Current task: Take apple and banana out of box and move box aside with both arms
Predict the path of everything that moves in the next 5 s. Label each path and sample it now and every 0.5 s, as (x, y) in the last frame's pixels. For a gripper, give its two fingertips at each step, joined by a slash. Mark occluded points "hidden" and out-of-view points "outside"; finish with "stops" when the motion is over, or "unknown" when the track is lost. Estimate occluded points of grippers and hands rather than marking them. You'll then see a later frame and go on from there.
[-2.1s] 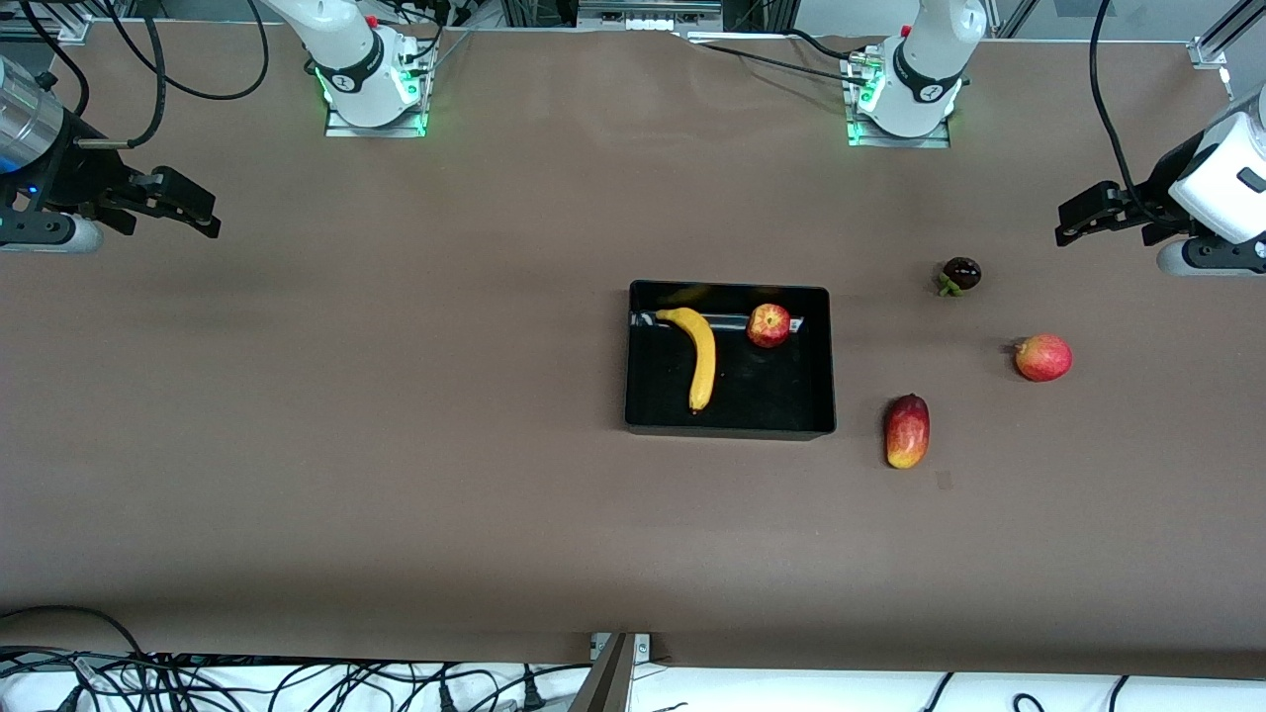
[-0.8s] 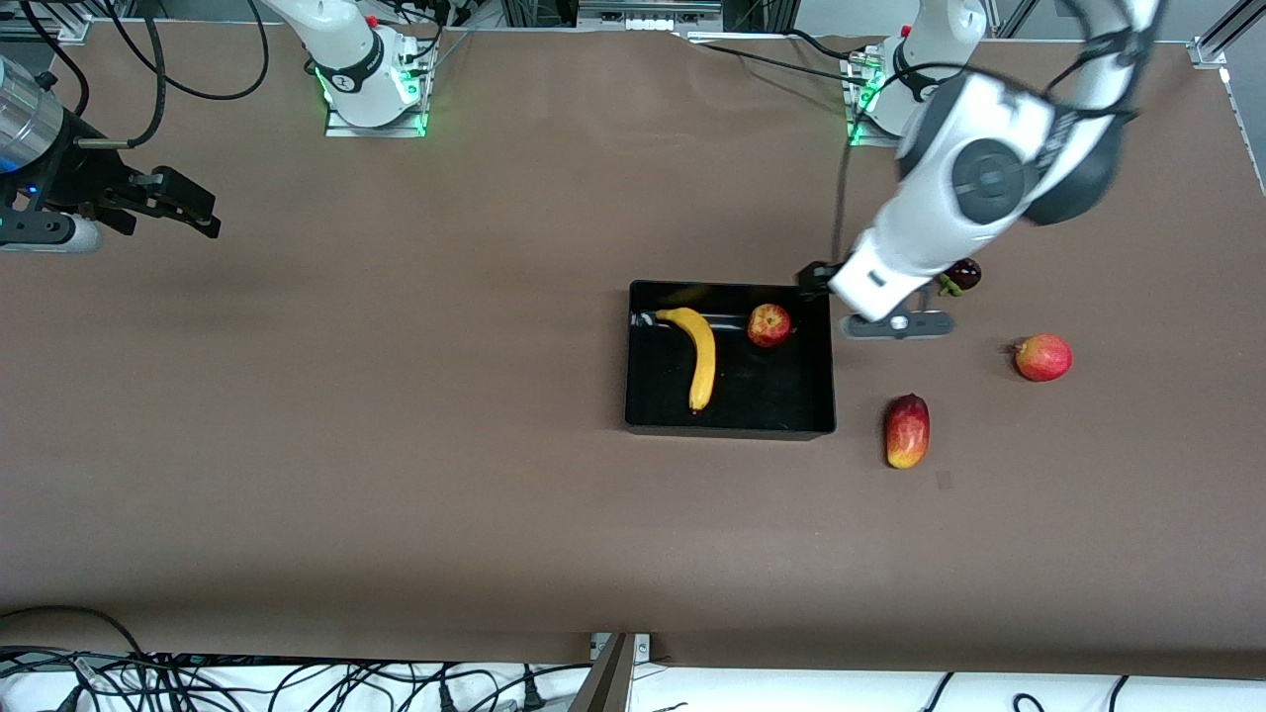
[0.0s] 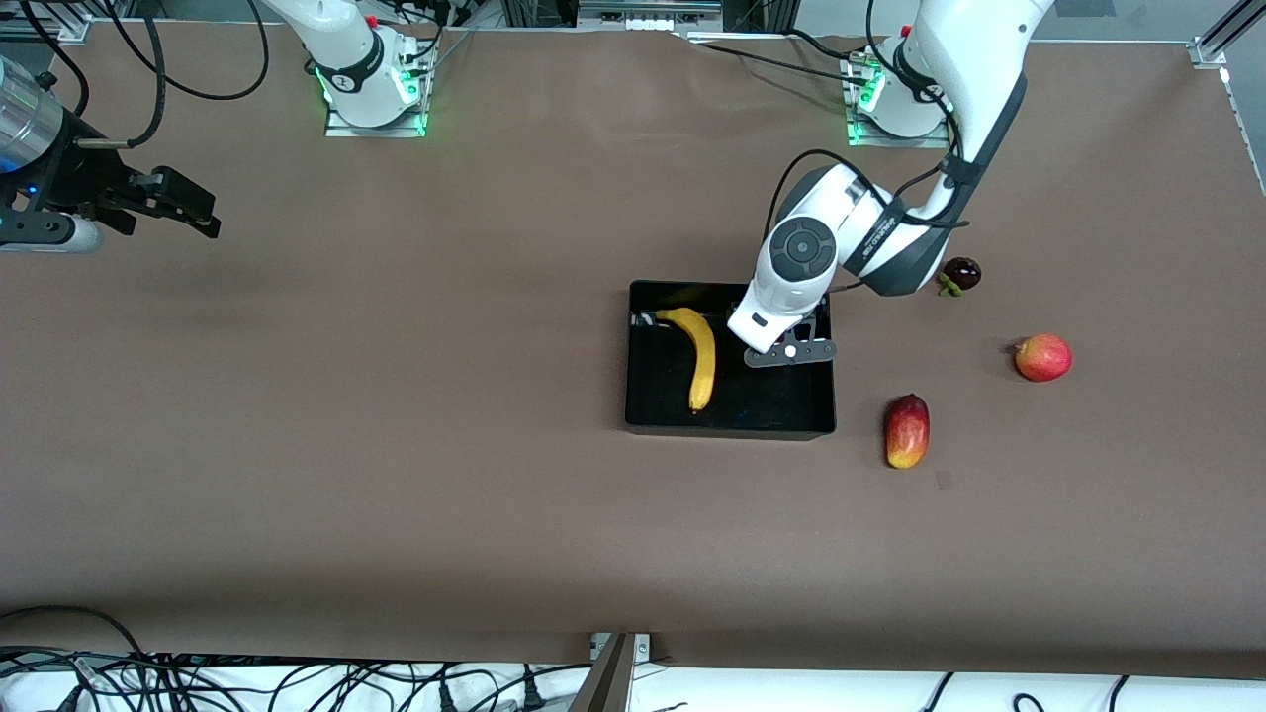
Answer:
robot's left gripper: (746, 325)/(799, 319) (748, 330)/(797, 327) (759, 332)/(797, 329) (861, 303)/(907, 296) (897, 290)/(937, 297) (868, 300)/(903, 308) (865, 302)/(915, 314) (852, 307)/(910, 319) (712, 342)/(768, 343) (675, 361)/(726, 358) (675, 368)/(709, 364)

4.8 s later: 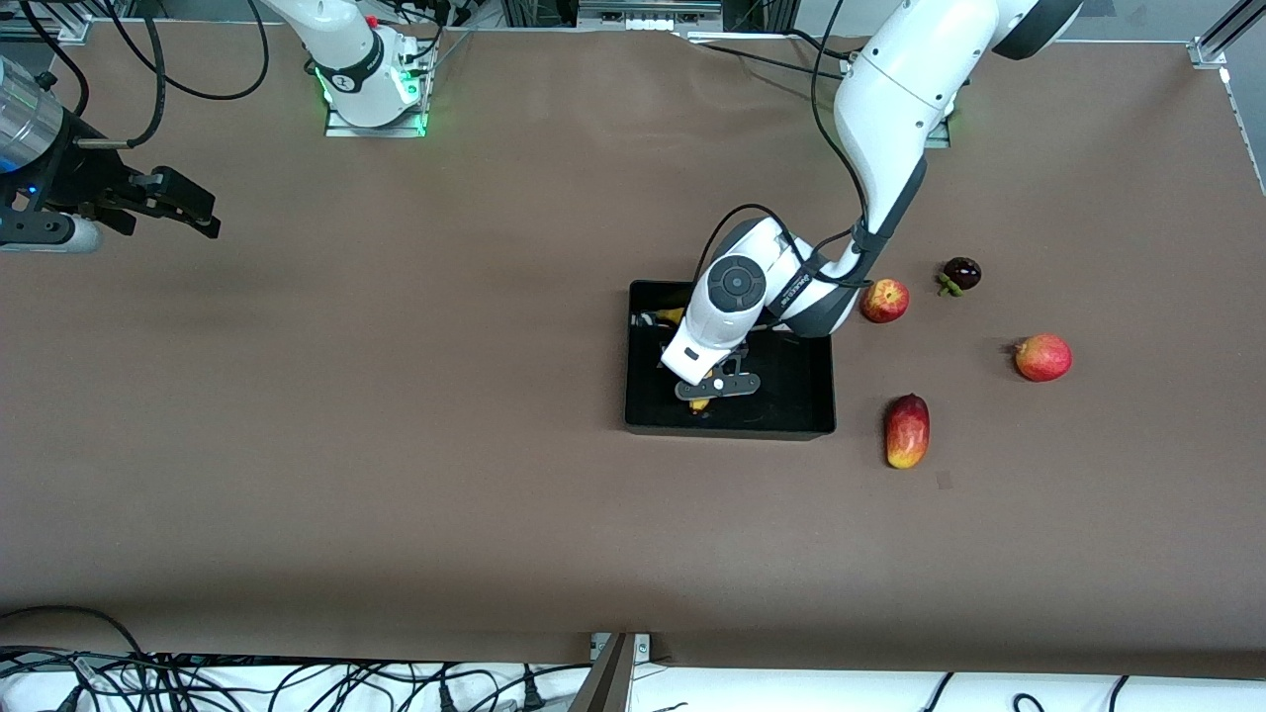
yellow banana: (696, 354) (688, 360) (737, 361) (849, 348) (933, 363) (982, 373) (966, 375) stops
black rectangular box: (730, 360) (728, 360) (728, 360) (728, 360) (728, 360) (728, 360) (728, 360) (727, 360) (727, 360) (719, 365) (601, 380)
robot's left gripper: (671, 366)/(718, 361) (683, 372)/(701, 369) (727, 369)/(747, 364) (863, 357)/(887, 357) (993, 373)/(1015, 378) (965, 385)/(984, 391) (956, 384)/(996, 396) (1030, 322)/(1096, 339) (1067, 212)/(1149, 228) (1070, 226)/(1153, 241) (1063, 233)/(1146, 241)
robot's right gripper: (136, 229)/(213, 232) (136, 229)/(213, 232) (136, 230)/(212, 233) (148, 239)/(227, 239) (236, 280)/(310, 274) (346, 279)/(415, 263) (512, 315)/(572, 307) (591, 336)/(646, 334) (611, 344)/(645, 342) (621, 349)/(624, 348) (526, 360)/(529, 360)

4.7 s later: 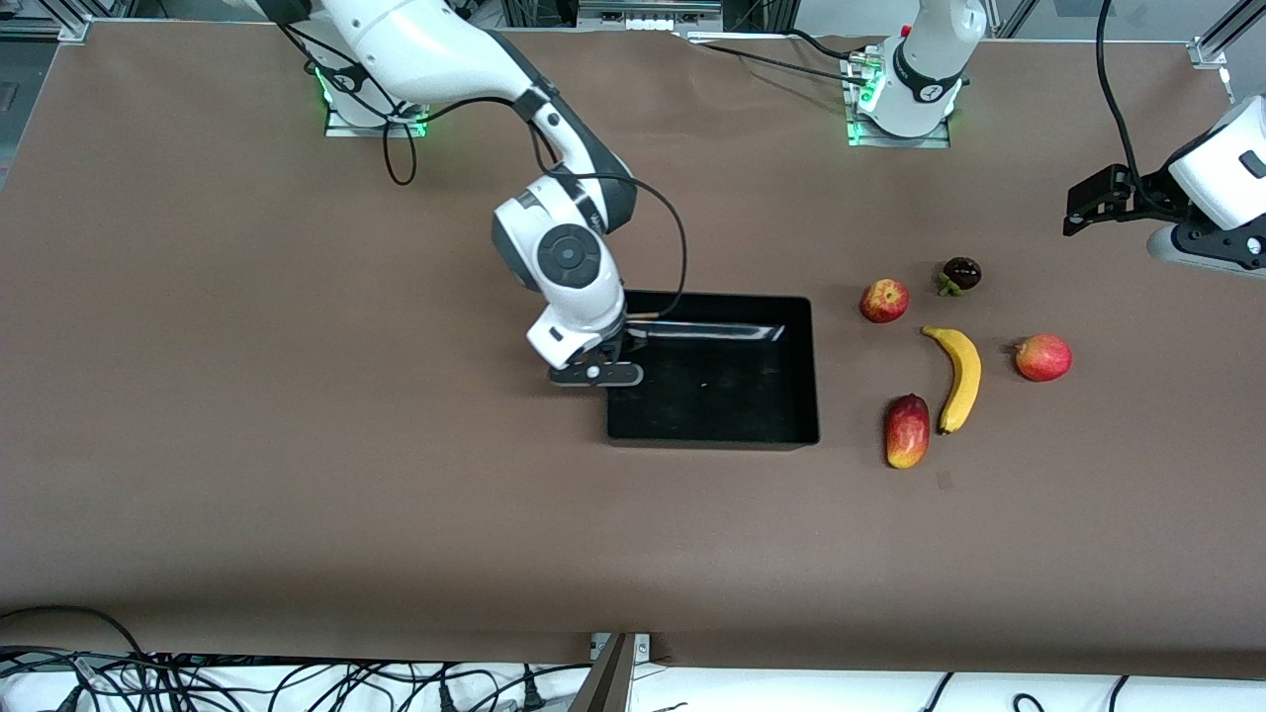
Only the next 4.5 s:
black rectangular box: (712, 370) (554, 384) (413, 391) (344, 368) stops
robot's left gripper: (1069, 228)/(1152, 243) (1060, 236)/(1143, 240) (1063, 241)/(1146, 244) (1071, 242)/(1154, 244) (1071, 242)/(1154, 244) (1070, 242)/(1153, 244) (1080, 242)/(1163, 242) (1084, 241)/(1167, 240) stops
robot's right gripper: (612, 352)/(615, 352) (468, 365)/(471, 364) (295, 381)/(298, 381) (253, 360)/(256, 360) (259, 352)/(262, 352) (249, 358)/(270, 357) (228, 367)/(282, 360) (213, 325)/(278, 320) (160, 249)/(232, 239) (151, 247)/(225, 235)

